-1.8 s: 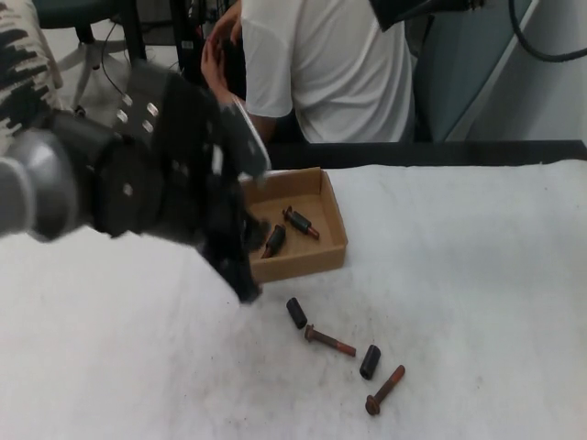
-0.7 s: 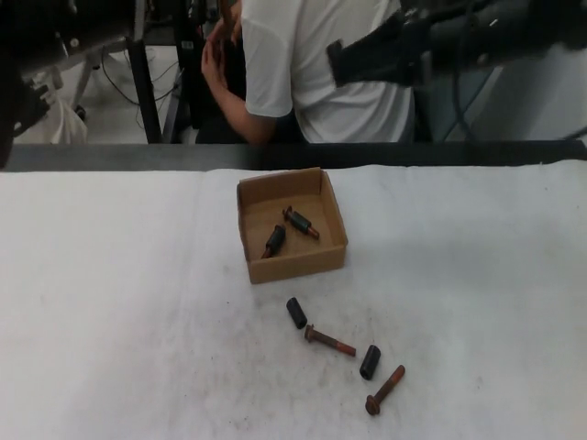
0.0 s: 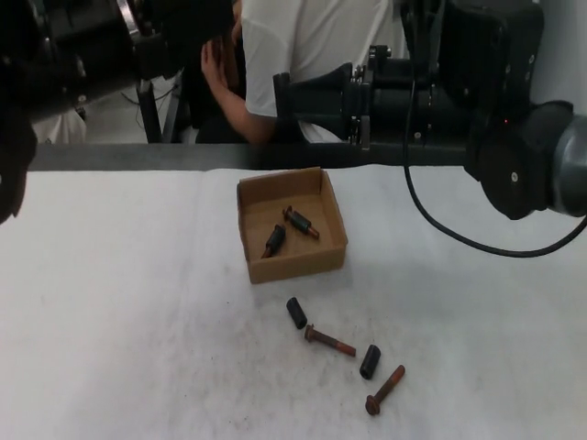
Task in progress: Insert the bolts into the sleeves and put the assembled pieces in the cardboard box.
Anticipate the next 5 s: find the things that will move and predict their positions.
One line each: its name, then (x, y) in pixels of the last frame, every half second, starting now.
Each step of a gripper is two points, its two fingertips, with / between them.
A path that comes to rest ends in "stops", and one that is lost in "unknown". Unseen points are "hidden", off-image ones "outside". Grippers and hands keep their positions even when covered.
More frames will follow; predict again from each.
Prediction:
rusty bolt: (228, 31) (231, 53) (233, 52) (230, 36) (227, 22) (227, 18) (229, 33) (229, 46) (227, 53) (234, 84) (236, 122)
black sleeve: (283, 95) (257, 110) (268, 137) (253, 101) (244, 93) (236, 106) (236, 110) stops
left gripper: (231, 20)/(227, 11) (236, 42)/(232, 27) (238, 40)/(234, 26) (235, 21)/(231, 10) (227, 9)/(224, 2) (227, 5)/(224, 0) (232, 19)/(228, 8) (233, 31)/(229, 17) (232, 38)/(229, 23) (242, 64)/(237, 47) (227, 70)/(222, 50)
right gripper: (279, 107)/(282, 92) (252, 122)/(255, 106) (264, 148)/(267, 132) (248, 114)/(251, 97) (239, 107)/(242, 89) (231, 120)/(235, 102) stops

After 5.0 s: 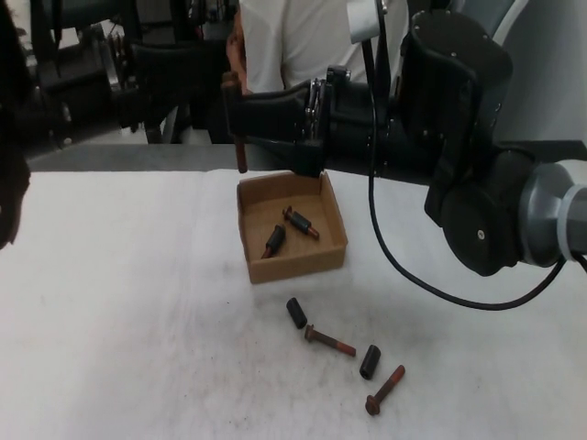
rusty bolt: (236, 122) (274, 102) (321, 119) (319, 175) (308, 203) (317, 205) (329, 209) (331, 214) stops
black sleeve: (235, 112) (273, 91) (319, 109) (316, 166) (303, 195) (313, 200) (325, 203) (326, 209) (323, 214) stops
cardboard box: (292, 225) (292, 225) (292, 225) (292, 225) (292, 225) (293, 225) (302, 224) (306, 224) stops
bolt with black sleeve: (301, 223) (301, 223) (301, 223) (301, 223) (301, 223) (302, 222) (309, 220) stops
bolt with black sleeve: (274, 242) (274, 242) (274, 242) (274, 242) (274, 242) (276, 241) (291, 243) (300, 244) stops
left gripper: (227, 70)/(222, 50) (198, 83)/(194, 67) (198, 181)/(196, 169) (200, 212)/(199, 201) (196, 223)/(195, 213) (198, 248)/(198, 238) (200, 256)/(200, 246) (200, 256)/(200, 246) (198, 254)/(198, 243) (213, 265)/(214, 253) (243, 292)/(246, 278)
right gripper: (230, 123)/(234, 104) (268, 101)/(271, 85) (315, 119)/(318, 106) (311, 174)/(314, 161) (297, 202)/(300, 190) (303, 212)/(309, 196) (314, 209)/(325, 196) (318, 184)/(329, 172) (340, 164)/(346, 140) (387, 111)/(384, 78) (402, 79)/(395, 59)

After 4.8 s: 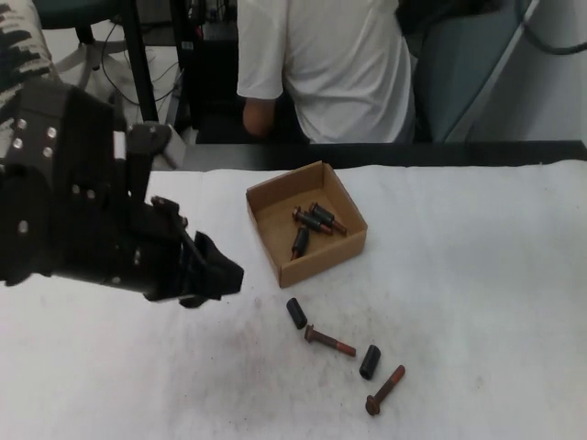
rusty bolt: (329, 341) (329, 341) (329, 341) (329, 341) (329, 341) (329, 341) (329, 341) (329, 341) (330, 338) (329, 335) (316, 251)
left gripper: (238, 286)/(241, 273) (249, 300)/(252, 286) (253, 319)/(258, 305) (235, 361)/(241, 346) (227, 376)/(234, 361) (227, 373)/(234, 357) (227, 372)/(234, 357) (227, 372)/(234, 357) (227, 372)/(234, 357) (227, 374)/(234, 358) (230, 379)/(237, 365)
right gripper: (405, 33)/(398, 12) (397, 147)/(390, 129) (385, 245)/(379, 228) (362, 278)/(353, 252) (347, 306)/(338, 283) (339, 333)/(332, 317) (323, 350)/(324, 329) (320, 357)/(323, 332) (316, 360)/(322, 334) (313, 362)/(319, 339) (310, 286)/(305, 257)

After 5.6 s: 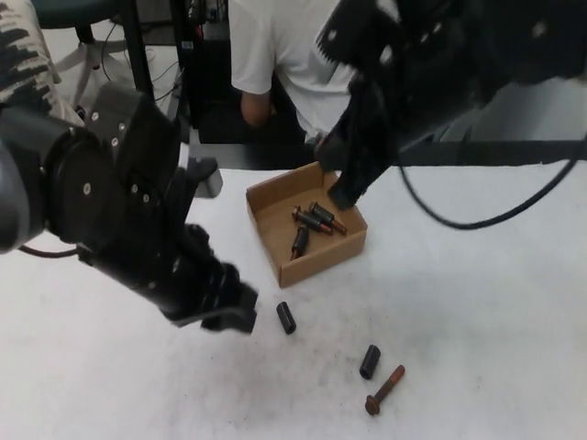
rusty bolt: (339, 168) (367, 83) (380, 57) (379, 59) (379, 59) (379, 59) (381, 60) (384, 61) (390, 56) (398, 43) (398, 33)
left gripper: (249, 328)/(254, 297) (253, 316)/(293, 303) (268, 336)/(290, 320) (270, 294)/(292, 288) (270, 327)/(293, 316) (282, 324)/(302, 314) (281, 326)/(301, 316) (275, 326)/(294, 317) (279, 338)/(297, 328) (276, 327)/(292, 317) (266, 283)/(279, 275)
right gripper: (339, 205)/(323, 160) (354, 94)/(349, 75) (366, 71)/(360, 50) (366, 73)/(360, 53) (366, 73)/(360, 53) (366, 73)/(360, 53) (368, 74)/(362, 54) (371, 76)/(364, 56) (377, 70)/(371, 50) (385, 57)/(380, 37) (384, 48)/(379, 27)

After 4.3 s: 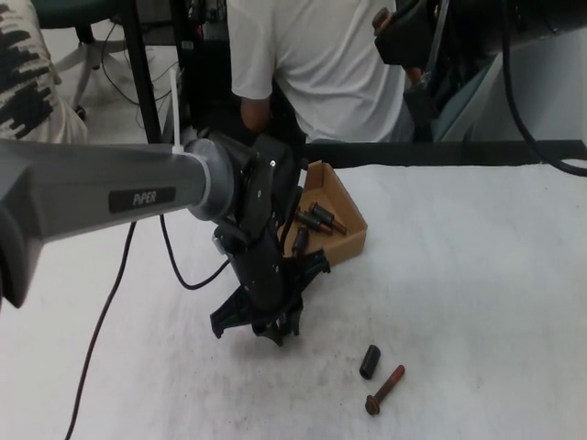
rusty bolt: (398, 47) (398, 37) (398, 28) (393, 20) (369, 20) (341, 25) (299, 49) (271, 59) (246, 62) (242, 67) (245, 71)
black sleeve: (286, 318) hidden hidden hidden hidden (252, 197) (246, 208) (246, 199) (246, 196) (246, 196) (245, 187)
left gripper: (281, 345)/(297, 334) (270, 301)/(284, 292) (260, 257)/(271, 250) (252, 223)/(260, 216) (258, 227)/(258, 213) (262, 232)/(255, 213) (254, 240)/(248, 221) (254, 232)/(248, 212) (254, 229)/(248, 209) (254, 229)/(248, 209) (254, 220)/(247, 200)
right gripper: (385, 61)/(380, 41) (385, 52)/(379, 31) (384, 42)/(379, 22) (379, 31)/(375, 12) (358, 16)/(358, 5) (332, 10)/(336, 3) (288, 35)/(292, 16) (258, 44)/(262, 23) (232, 47)/(236, 25) (227, 51)/(230, 29) (229, 56)/(232, 32)

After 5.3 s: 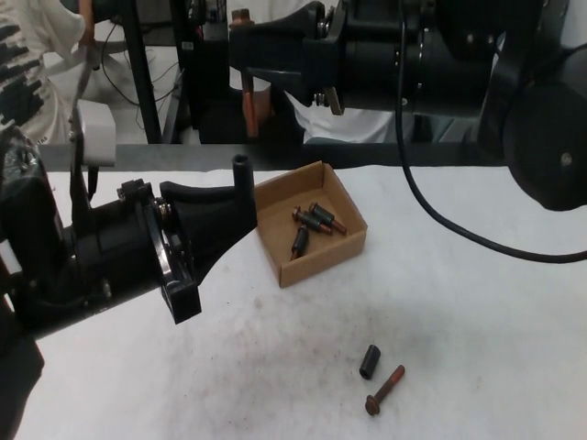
rusty bolt: (247, 73) (233, 98) (233, 110) (232, 123) (234, 142) (240, 172) (244, 195) (246, 187) (258, 160) (269, 160) (276, 160)
black sleeve: (244, 181) (244, 181) (244, 184) (245, 188) (244, 190) (243, 188) (242, 186) (245, 179) (258, 152) (270, 153) (277, 154)
left gripper: (254, 213)/(247, 193) (254, 213)/(247, 193) (255, 217)/(247, 197) (256, 221)/(248, 201) (256, 222)/(248, 202) (255, 219)/(247, 199) (254, 216)/(247, 196) (256, 207)/(249, 188) (266, 174)/(262, 158) (275, 169)/(272, 155) (280, 166)/(278, 153)
right gripper: (230, 60)/(234, 35) (216, 85)/(219, 60) (214, 99)/(217, 74) (213, 113)/(216, 88) (210, 124)/(213, 99) (204, 133)/(210, 107) (217, 117)/(223, 92) (290, 21)/(292, 3) (320, 9)/(323, 0) (343, 18)/(345, 2) (357, 24)/(358, 4)

